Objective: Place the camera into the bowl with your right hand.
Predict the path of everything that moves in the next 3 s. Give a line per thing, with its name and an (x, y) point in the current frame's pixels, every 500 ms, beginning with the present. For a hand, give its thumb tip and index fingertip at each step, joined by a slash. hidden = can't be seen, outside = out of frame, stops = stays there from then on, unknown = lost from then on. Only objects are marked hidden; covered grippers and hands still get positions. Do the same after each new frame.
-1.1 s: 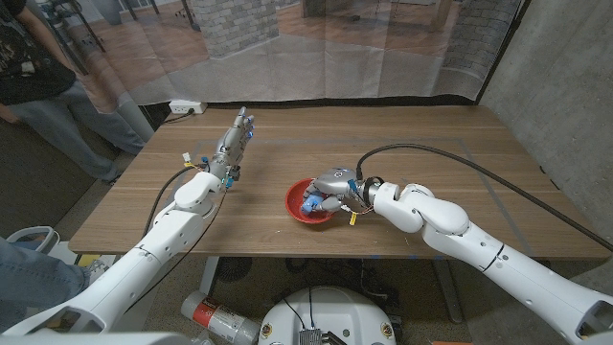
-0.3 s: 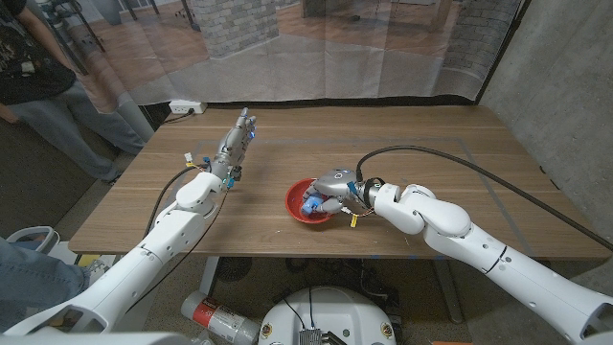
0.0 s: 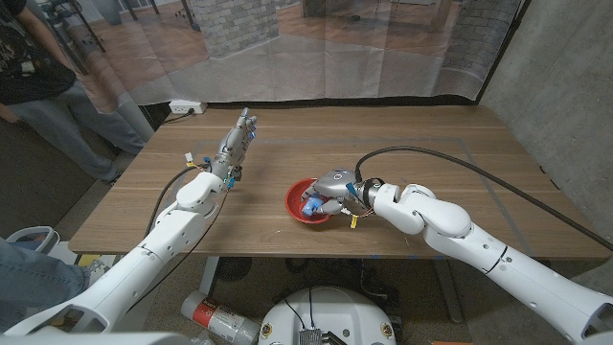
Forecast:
right robot hand: (316, 211)/(302, 198) (315, 212)/(300, 198) (317, 208)/(300, 196) (319, 204)/(302, 191) (317, 198)/(301, 186) (313, 188)/(299, 175) (309, 178)/(298, 164)

